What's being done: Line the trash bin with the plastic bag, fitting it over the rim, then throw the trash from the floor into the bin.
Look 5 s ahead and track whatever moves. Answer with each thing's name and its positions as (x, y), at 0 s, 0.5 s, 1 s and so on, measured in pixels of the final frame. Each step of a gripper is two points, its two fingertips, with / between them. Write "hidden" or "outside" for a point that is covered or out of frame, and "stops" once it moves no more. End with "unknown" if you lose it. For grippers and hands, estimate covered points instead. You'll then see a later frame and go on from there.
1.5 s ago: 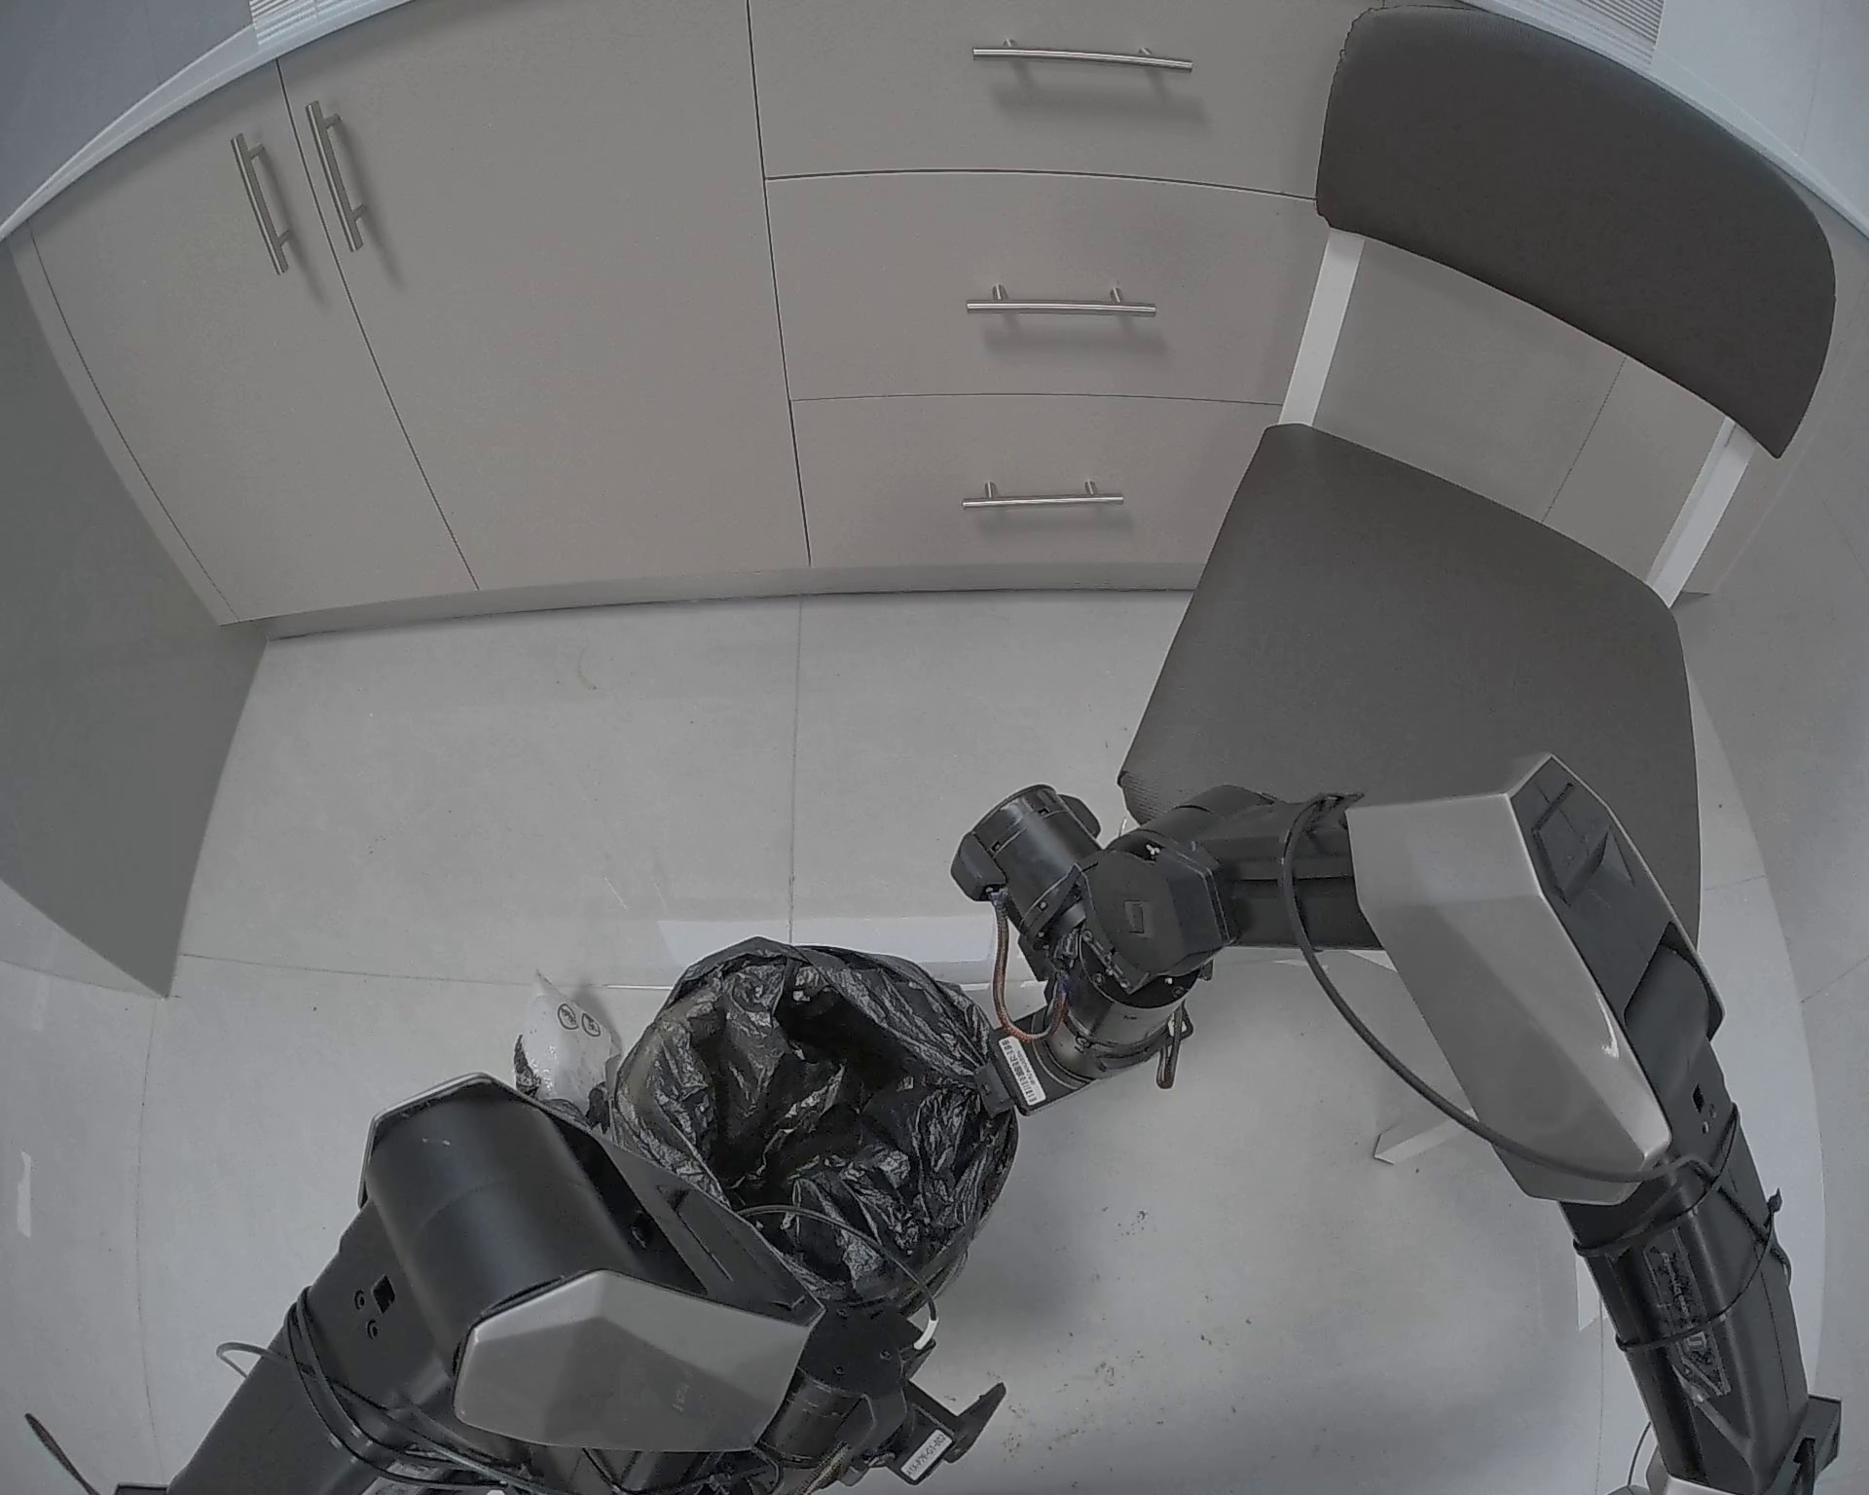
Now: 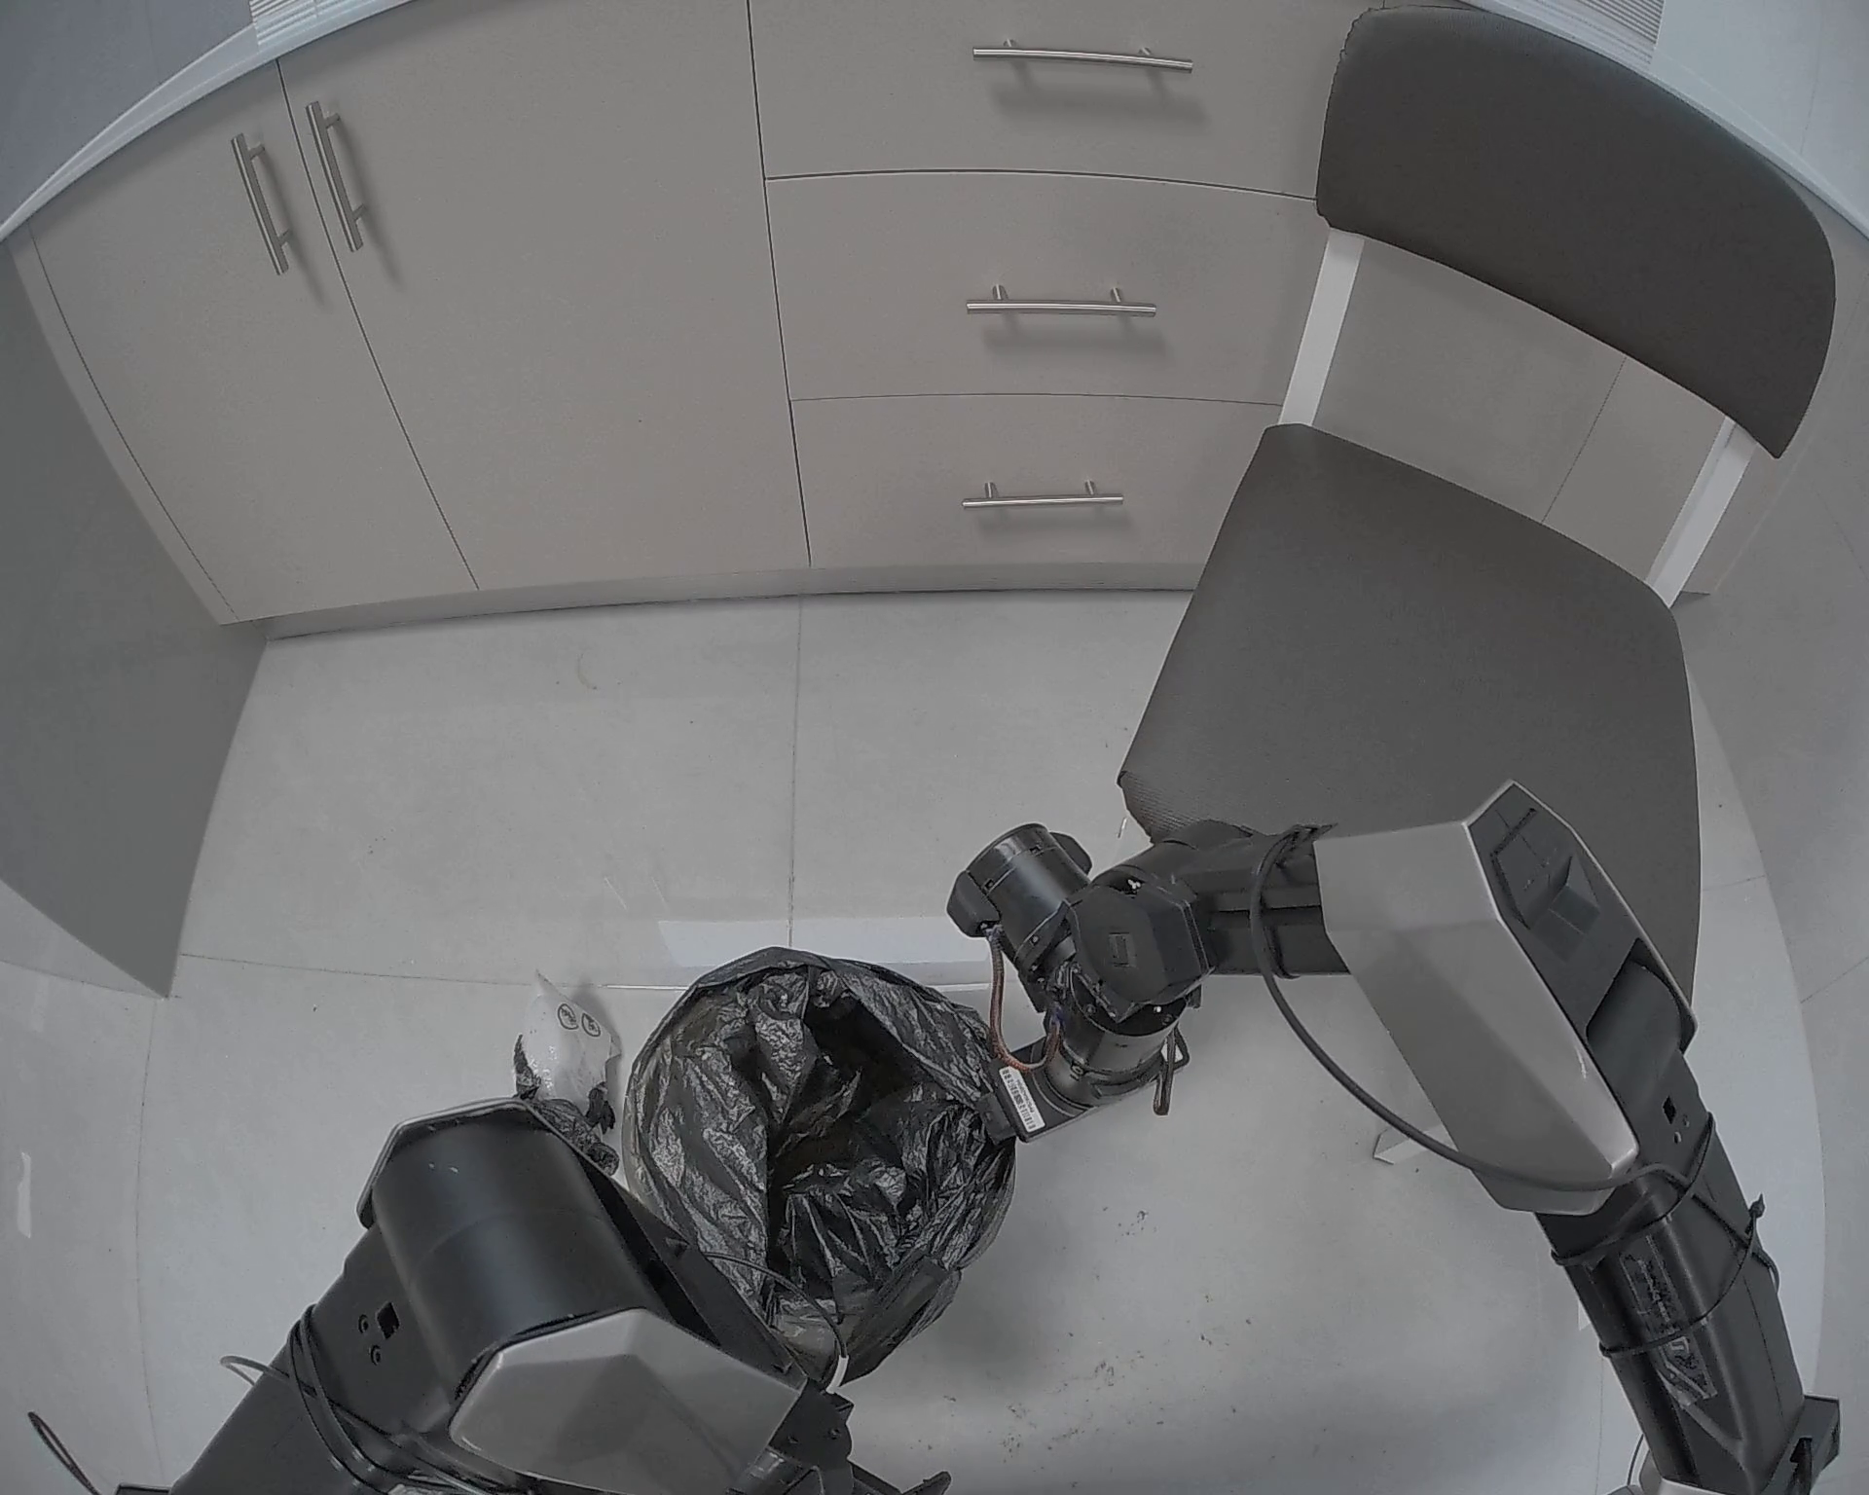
robot's left gripper: (809, 1406)/(939, 1482) (809, 1408)/(941, 1481) (807, 1409)/(939, 1482) (807, 1409)/(939, 1482) (807, 1409)/(939, 1482) (807, 1409)/(939, 1482) (804, 1407)/(936, 1479) (824, 1312)/(975, 1391) (563, 957)/(714, 999) (520, 877)/(646, 899) (570, 937)/(692, 957)
robot's right gripper: (1004, 1130)/(1131, 1072) (988, 1117)/(1122, 1064) (962, 1148)/(1097, 1090) (1015, 1165)/(1149, 1100) (1017, 1196)/(1150, 1128) (1014, 1219)/(1143, 1155) (980, 1200)/(1108, 1142) (1003, 1158)/(1142, 1095) (979, 1136)/(1127, 1069) (930, 1145)/(1077, 1079) (861, 1112)/(1001, 1054)

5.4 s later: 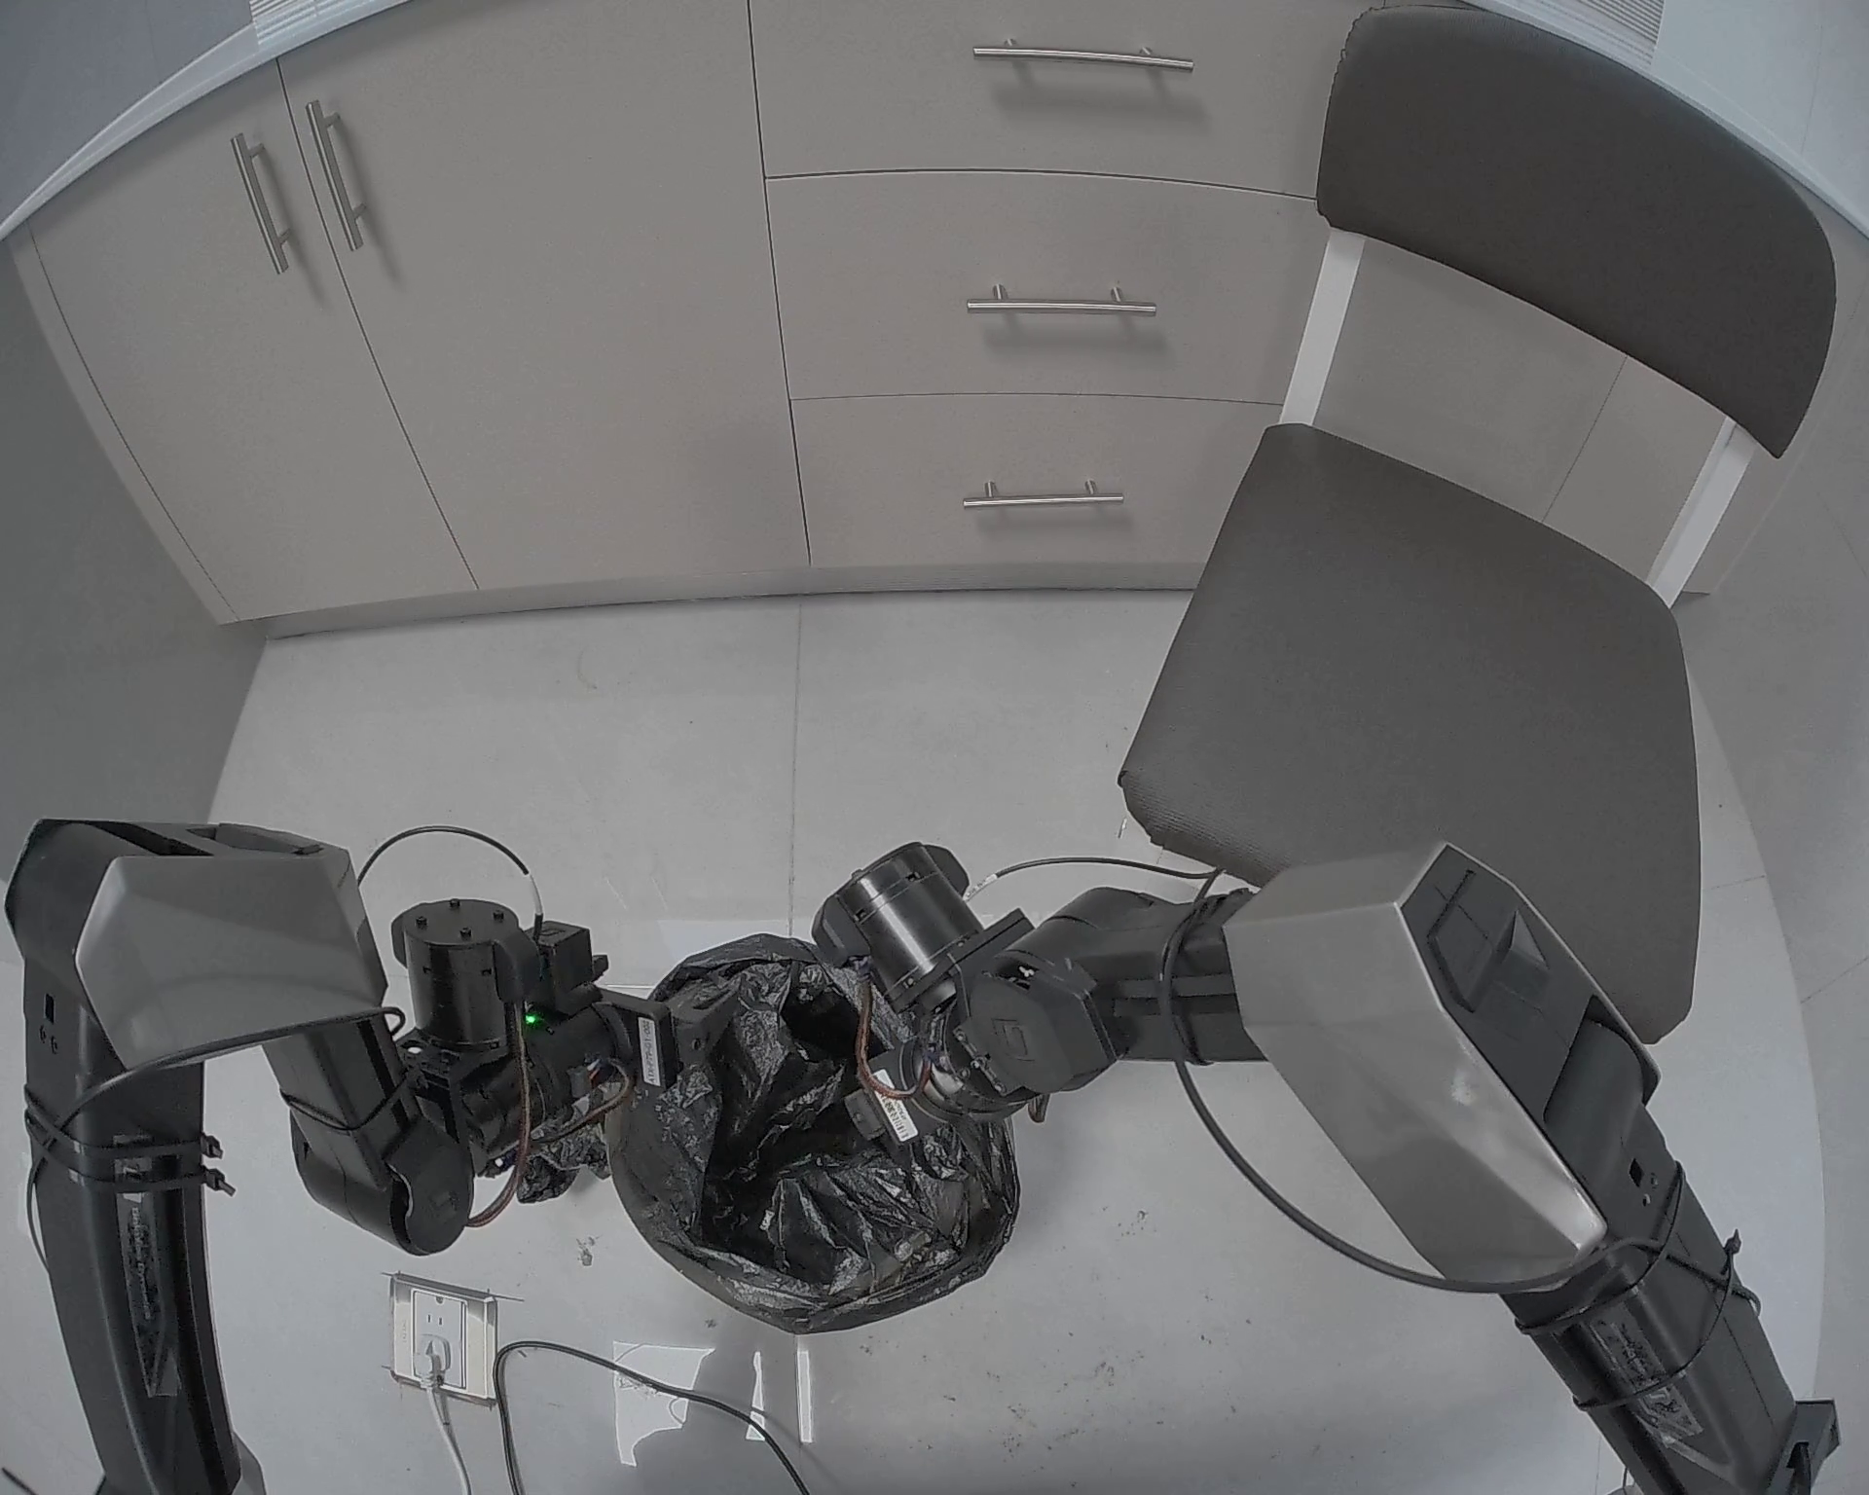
robot's left gripper: (608, 967)/(731, 995) (631, 1039)/(753, 1088) (628, 1067)/(748, 1122) (627, 1070)/(747, 1125) (628, 1067)/(748, 1122) (626, 1064)/(746, 1117) (625, 1058)/(747, 1109) (613, 997)/(748, 1029) (520, 923)/(663, 949) (350, 919)/(487, 927) (235, 896)/(371, 894)
robot's right gripper: (873, 1105)/(1002, 1037) (903, 1051)/(1029, 984) (917, 1015)/(1045, 953) (943, 991)/(1072, 931) (965, 1003)/(1090, 946) (998, 1053)/(1116, 998) (1014, 1047)/(1131, 994) (1025, 1021)/(1149, 959) (1044, 992)/(1187, 921) (1362, 1116)/(1510, 986) (1469, 1043)/(1639, 958)

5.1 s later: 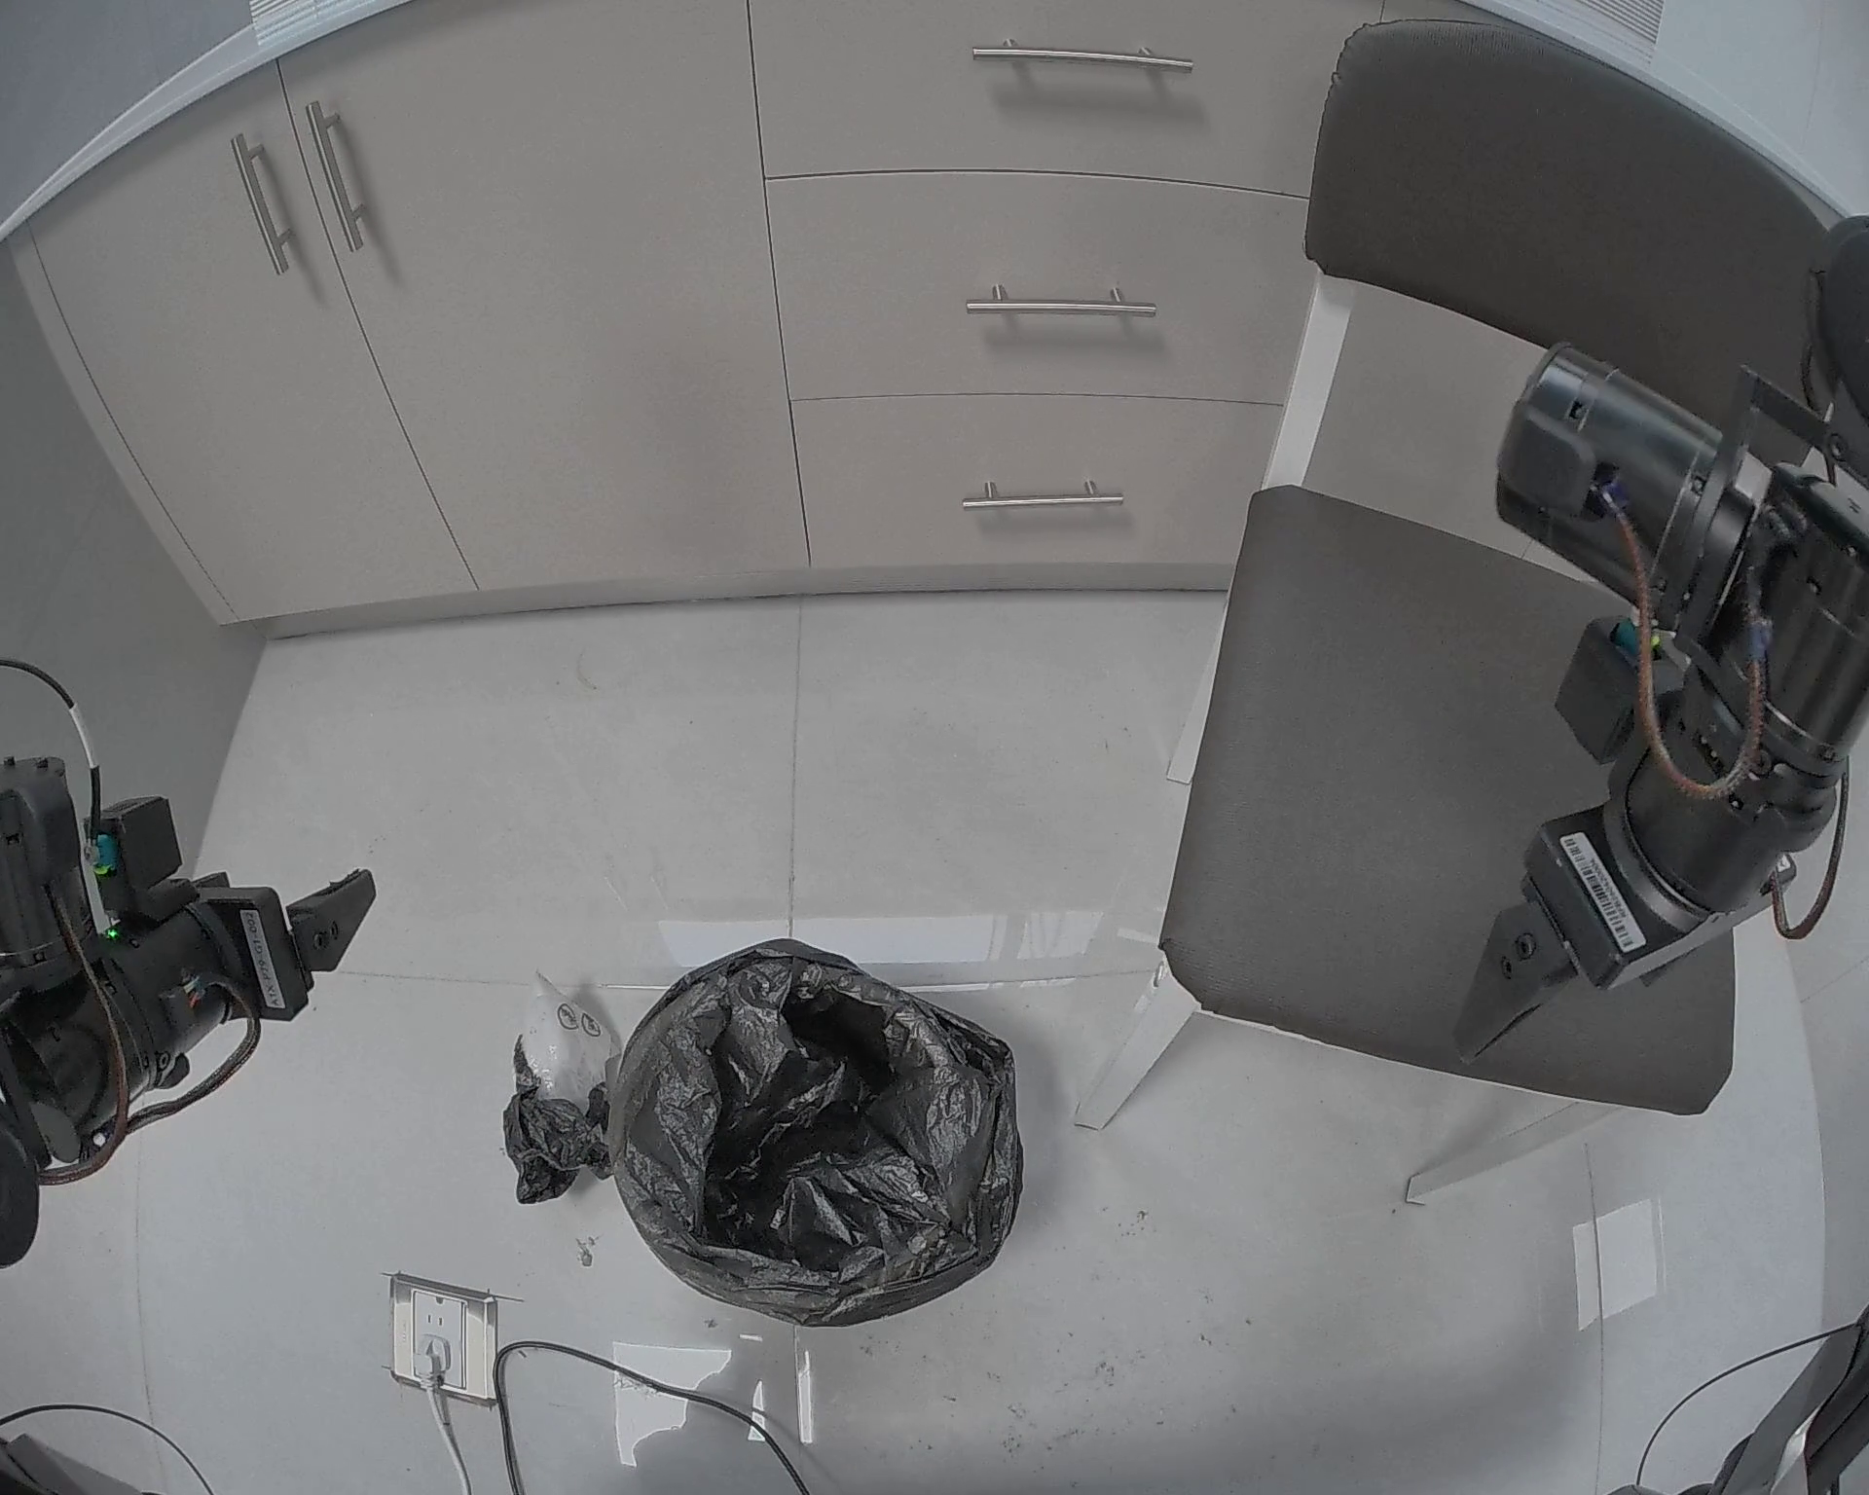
robot's left gripper: (226, 887)/(363, 883) (197, 1048)/(333, 1047) (182, 1123)/(304, 1099) (200, 875)/(317, 828) (329, 811)/(447, 784) (395, 847)/(506, 821) (429, 861)/(532, 837) (467, 893)/(564, 872) (514, 1136)/(610, 1133) (523, 1167)/(617, 1163) (518, 1160)/(615, 1163)
robot's right gripper: (1473, 1043)/(1644, 968) (1681, 915)/(1810, 916) outside outside outside outside outside outside outside stops

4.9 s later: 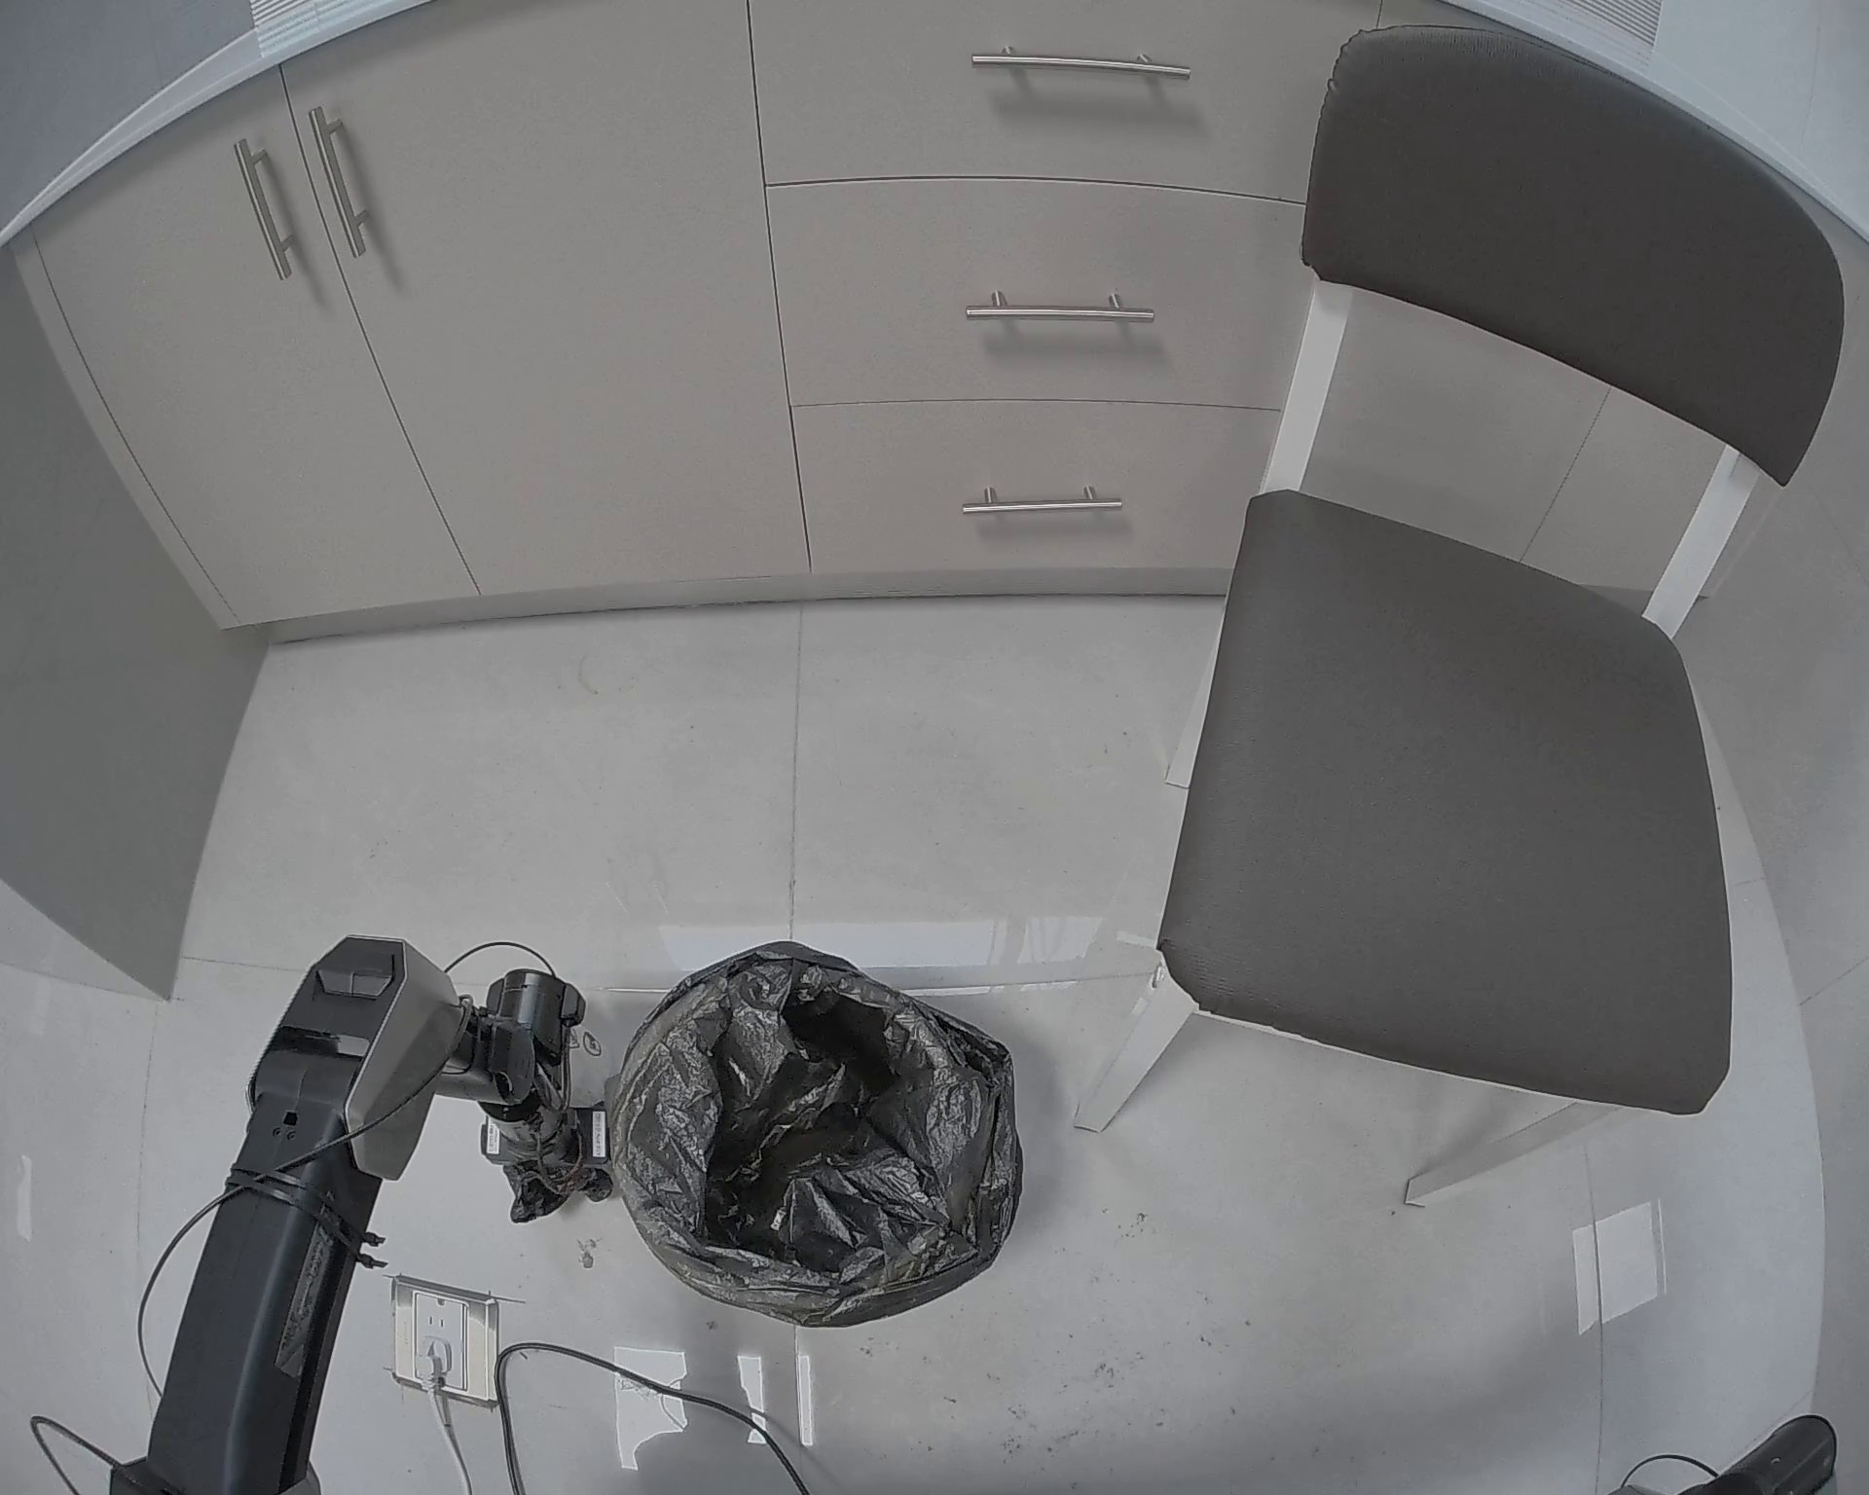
crumpled black plastic scrap: (555, 1165) (545, 1170) (506, 1163) (449, 1078) (406, 1025) (508, 1063) (593, 1162) (651, 1194) (689, 1205) (723, 1212) (751, 1215)
white printed wrapper: (569, 1077) (564, 1089) (535, 1087) (496, 973) (482, 891) (628, 891) (718, 1022) (750, 1063) (772, 1079) (792, 1088) (820, 1094)
robot's left gripper: (519, 1161)/(616, 1164) (542, 1166)/(567, 1166) (519, 1178)/(528, 1177) (449, 1054)/(459, 1050) (461, 1067)/(475, 1061) (582, 1113)/(600, 1108) (647, 1211)/(665, 1209) (691, 1249)/(707, 1247) (747, 1250)/(761, 1248) (771, 1240)/(785, 1237) (706, 1244)/(857, 1216)

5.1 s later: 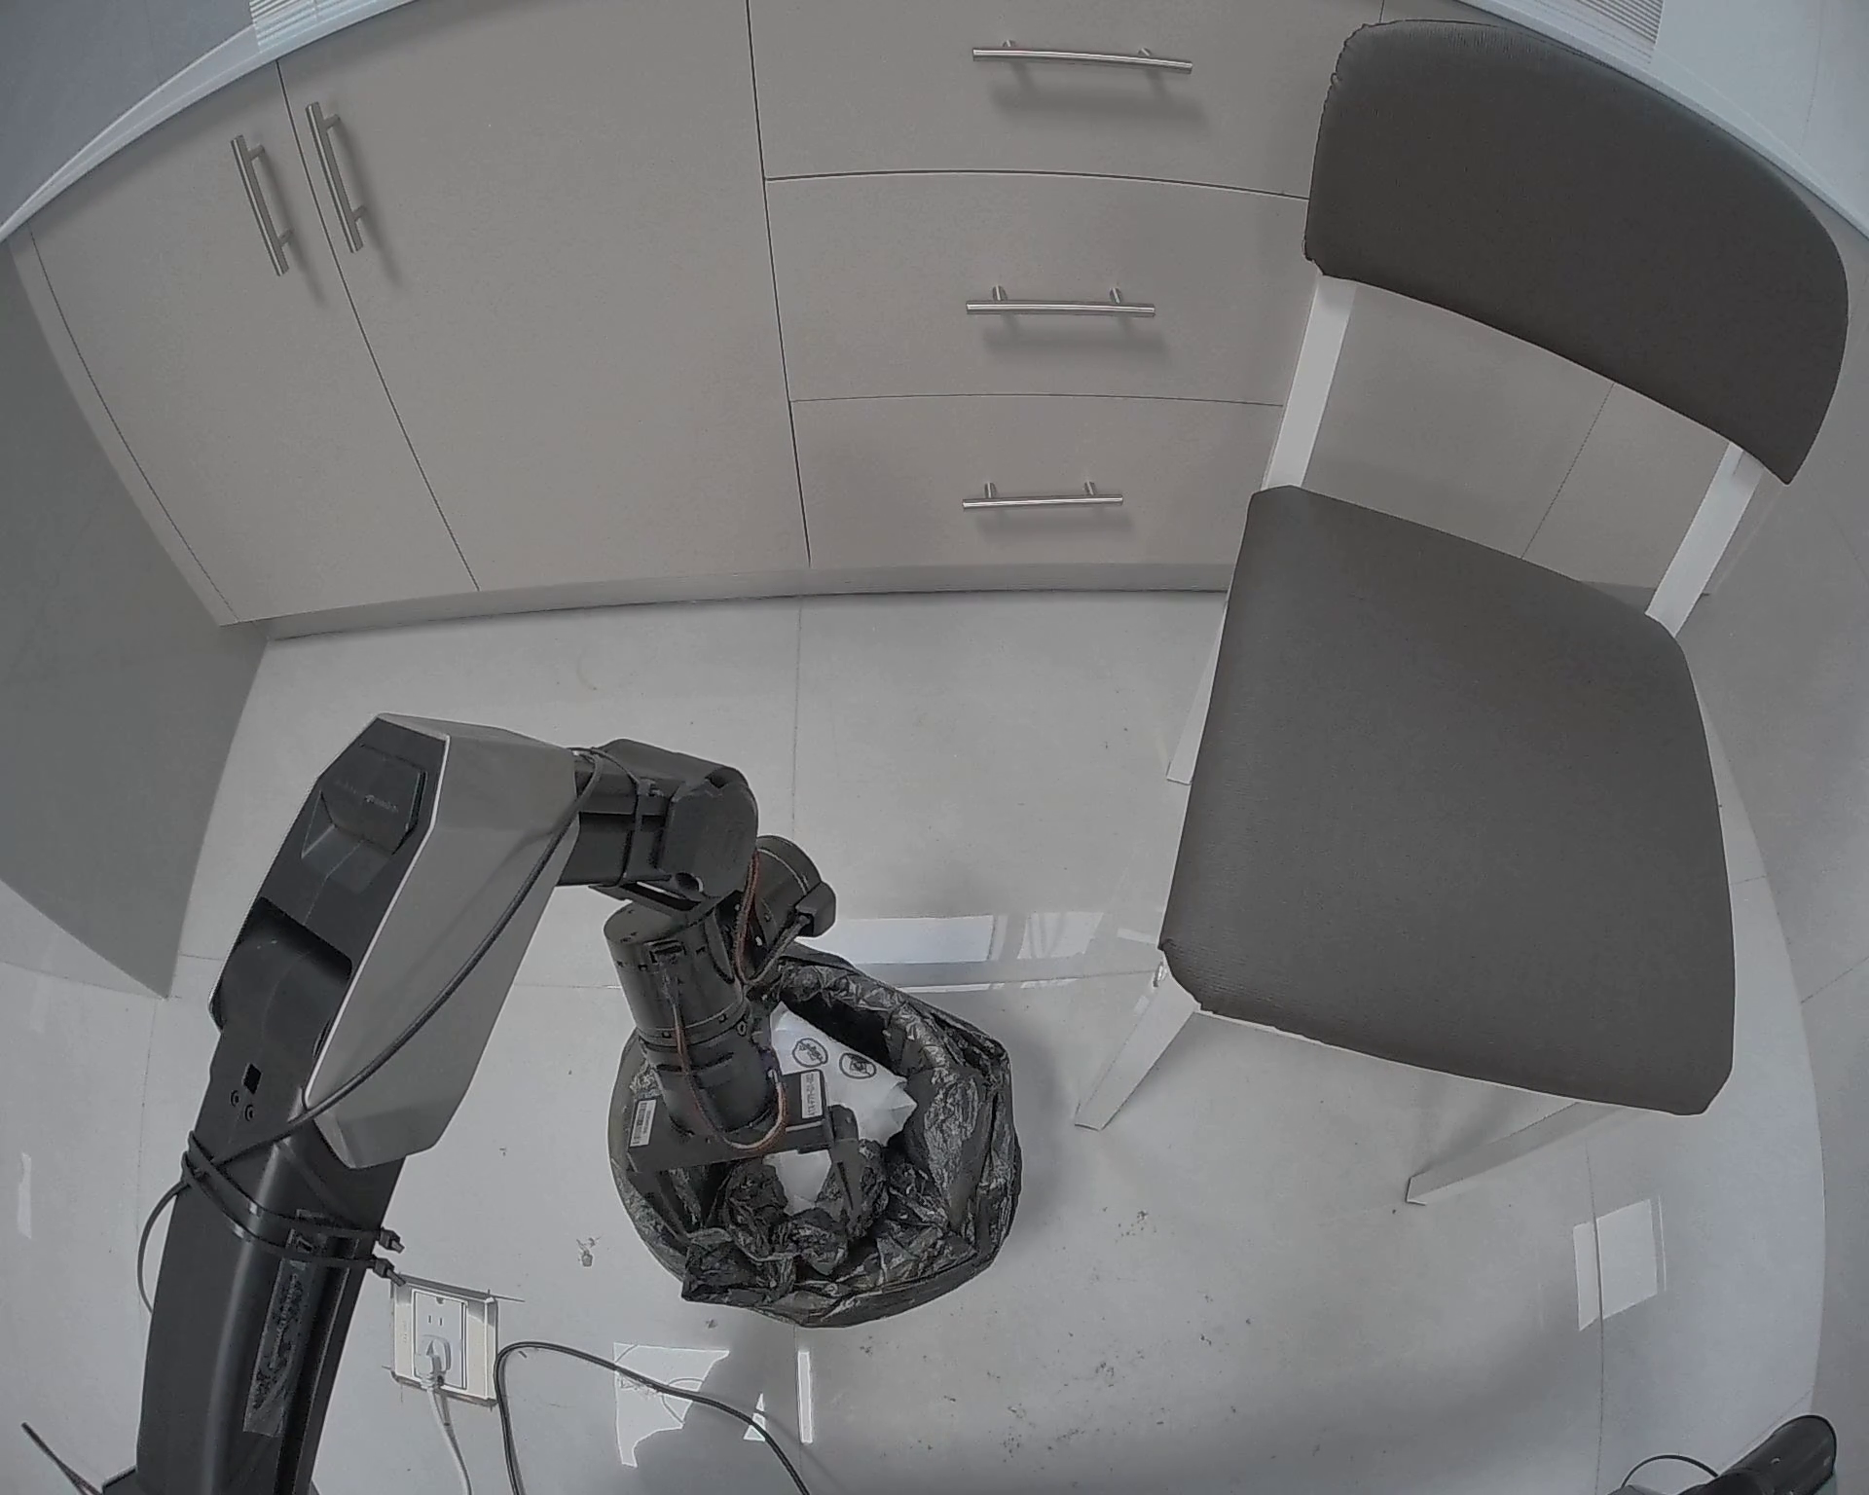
robot's left gripper: (697, 1238)/(852, 1214) (670, 1187)/(831, 1184) (687, 1144)/(858, 1134) (770, 1139)/(780, 1138) (783, 1143)/(790, 1143) (782, 1184)/(789, 1184) (779, 1173)/(785, 1174) (791, 1157)/(796, 1157) (791, 1091)/(797, 1090) (812, 1028)/(818, 1027) (827, 1060)/(833, 1060)

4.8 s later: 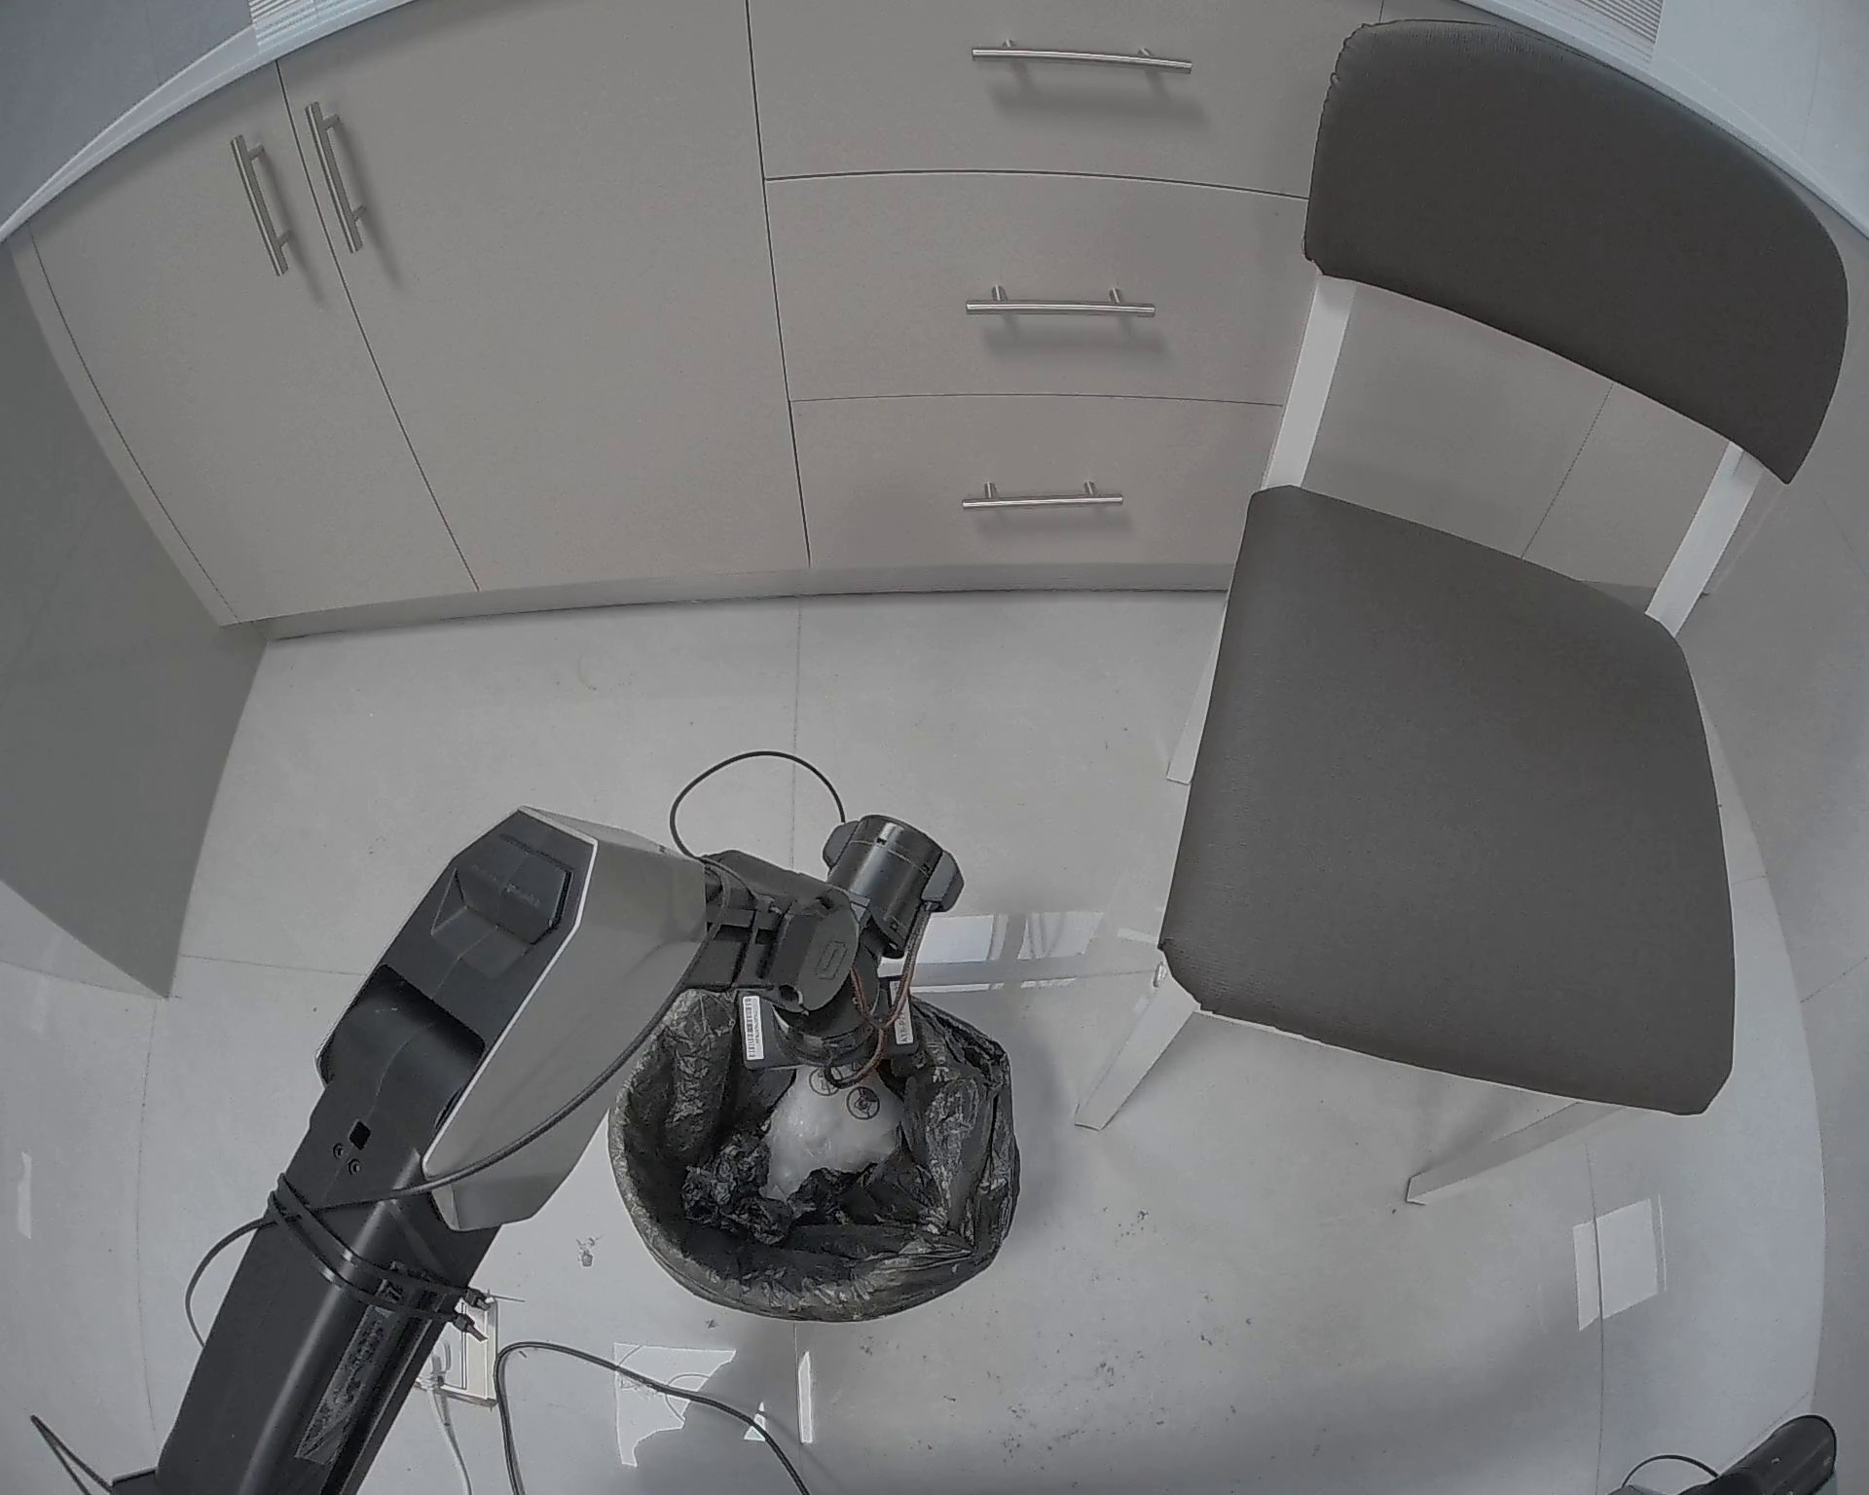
robot's left gripper: (827, 1044)/(833, 1043) (822, 1094)/(827, 1094) (816, 1129)/(821, 1129) (784, 1150)/(790, 1150) (742, 1056)/(749, 1057) (524, 1007)/(535, 1009) outside outside outside (38, 1266)/(42, 1267) (126, 1287)/(132, 1290)
robot's right gripper: outside outside outside outside outside outside outside (1781, 1235)/outside (1750, 1265)/(1850, 1196) stops

